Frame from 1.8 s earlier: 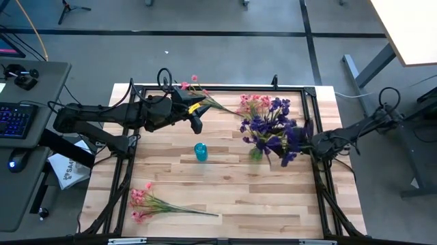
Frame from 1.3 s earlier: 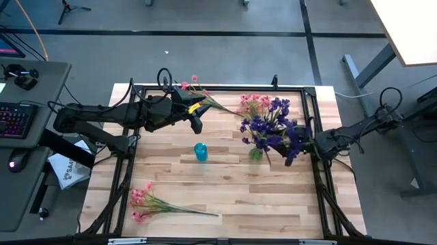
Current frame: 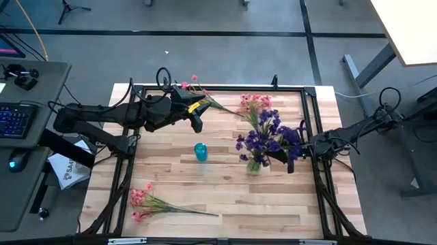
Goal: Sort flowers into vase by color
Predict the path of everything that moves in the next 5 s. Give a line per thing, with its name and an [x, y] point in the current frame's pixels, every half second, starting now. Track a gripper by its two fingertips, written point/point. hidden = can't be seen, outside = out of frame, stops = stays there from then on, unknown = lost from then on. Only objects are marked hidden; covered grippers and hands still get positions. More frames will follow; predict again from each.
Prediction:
purple flower bunch: [281, 145] [281, 148] [281, 164] stops
robot's left gripper: [206, 95]/[211, 102] [206, 95]/[211, 102] [206, 95]/[211, 102] [205, 93]/[211, 100] [206, 85]/[211, 91] [201, 76]/[207, 82] [191, 79]/[196, 83] [190, 105]/[194, 109] [182, 103]/[187, 106] [180, 101]/[185, 104] [181, 96]/[185, 99]
robot's right gripper: [264, 152]/[264, 147] [266, 156]/[265, 147] [282, 173]/[276, 165] [304, 177]/[292, 176] [307, 124]/[294, 118] [304, 81]/[310, 80] [280, 73]/[294, 76] [259, 105]/[272, 106] [255, 125]/[268, 120] [252, 132]/[265, 126] [258, 130]/[259, 129]

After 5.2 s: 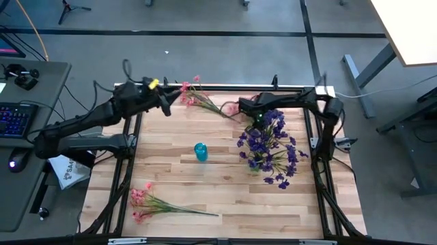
pink flower bunch: [249, 116] [241, 89] [235, 60] [229, 66] [222, 72] [221, 73] [221, 72] [219, 74] [211, 76] [195, 81] [192, 90]
robot's left gripper: [178, 87]/[181, 91] [169, 76]/[172, 81] [191, 85]/[194, 90] [208, 93]/[210, 103] [215, 95]/[217, 105] [216, 98]/[217, 104] [216, 99]/[217, 104] [217, 102]/[217, 103] [204, 99]/[204, 99] [182, 98]/[182, 98] [195, 118]/[195, 118]
robot's right gripper: [261, 129]/[262, 129] [250, 104]/[250, 104] [230, 79]/[230, 79] [217, 91]/[217, 91] [215, 96]/[215, 96] [215, 96]/[215, 96] [214, 97]/[214, 97] [212, 99]/[212, 99] [220, 93]/[220, 89] [231, 96]/[231, 86] [232, 97]/[235, 88]

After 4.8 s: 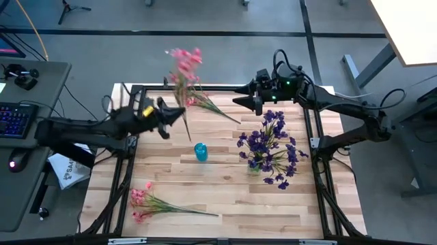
pink flower bunch: [185, 84] [202, 99] [204, 103] [205, 109] [194, 118] stops
robot's left gripper: [185, 109]/[185, 109] [201, 120]/[201, 120] [201, 125]/[201, 125] [200, 127]/[201, 129] [186, 126]/[188, 134] [176, 140]/[173, 147] [183, 152]/[179, 158] [183, 163]/[178, 169] [175, 178]/[167, 185] [179, 171]/[173, 179] [180, 169]/[175, 177]
robot's right gripper: [232, 100]/[234, 91] [232, 96]/[235, 88] [232, 96]/[235, 89] [232, 97]/[235, 90] [232, 97]/[234, 91] [236, 116]/[230, 110] [261, 185]/[246, 179] [257, 230]/[250, 219] [223, 240]/[226, 235] [205, 242]/[210, 230] [199, 232]/[204, 218]

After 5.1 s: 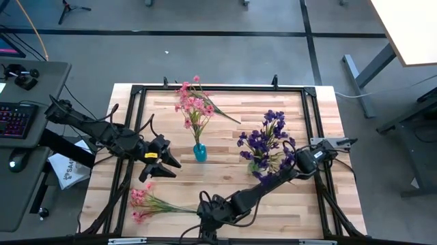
pink flower bunch: [163, 206] [163, 206] [163, 204] [166, 208] [177, 213] [194, 206] [206, 205] stops
robot's left gripper: [180, 168]/[176, 176] [181, 165]/[178, 174] [181, 165]/[177, 174] [181, 165]/[177, 174] [175, 150]/[167, 159] [136, 106]/[126, 119] [130, 92]/[125, 106] [162, 114]/[160, 126] [174, 125]/[172, 138] [175, 126]/[173, 138] [179, 128]/[177, 140]
robot's right gripper: [200, 229]/[205, 215] [202, 216]/[206, 204] [206, 218]/[209, 207] [216, 216]/[216, 216] [218, 213]/[218, 213] [227, 205]/[227, 205] [232, 181]/[232, 181] [238, 210]/[238, 209] [233, 234]/[235, 224] [225, 219]/[227, 207] [227, 220]/[229, 208]

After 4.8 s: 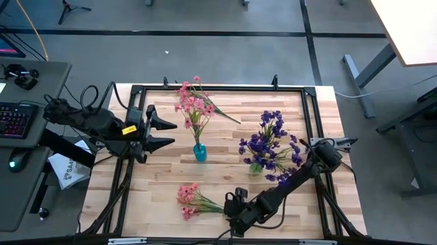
pink flower bunch: [206, 205] [210, 208] [206, 195] [191, 161] [180, 140] [177, 138] [176, 139] [159, 136] [149, 130] [159, 125] [167, 124]
robot's left gripper: [177, 127]/[175, 139] [179, 127]/[177, 140] [154, 101]/[151, 114] [161, 106]/[160, 118] [199, 152]/[194, 165] [204, 157]/[199, 171] [204, 164]/[203, 166] [190, 153]/[190, 153] [176, 143]/[176, 143] [181, 131]/[181, 131] [184, 135]/[184, 135]
robot's right gripper: [226, 219]/[228, 207] [228, 215]/[230, 208] [229, 220]/[229, 220] [213, 173]/[213, 173] [201, 164]/[201, 164] [199, 169]/[199, 169] [199, 173]/[199, 173] [204, 183]/[203, 166] [210, 174]/[208, 155] [209, 170]/[209, 150] [208, 170]/[208, 151]

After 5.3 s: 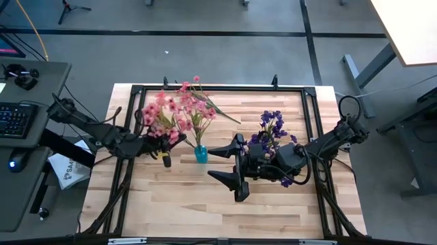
pink flower bunch: [199, 120] [200, 126] stops
pink flower bunch: [171, 123] [179, 124] [183, 128] [184, 131] stops
robot's left gripper: [186, 136]/[186, 136] [190, 138]/[190, 138] [186, 141]/[187, 148] [171, 143]/[168, 152] [157, 103]/[157, 113] [170, 97]/[176, 104] [165, 93]/[170, 100] [160, 91]/[165, 97] stops
robot's right gripper: [208, 171]/[208, 151] [208, 171]/[208, 151] [207, 170]/[208, 150] [214, 127]/[216, 113] [225, 58]/[235, 52] [217, 70]/[224, 67] [211, 106]/[219, 102] [212, 110]/[220, 103] [218, 116]/[225, 108] [229, 118]/[232, 114] [233, 123]/[234, 123]

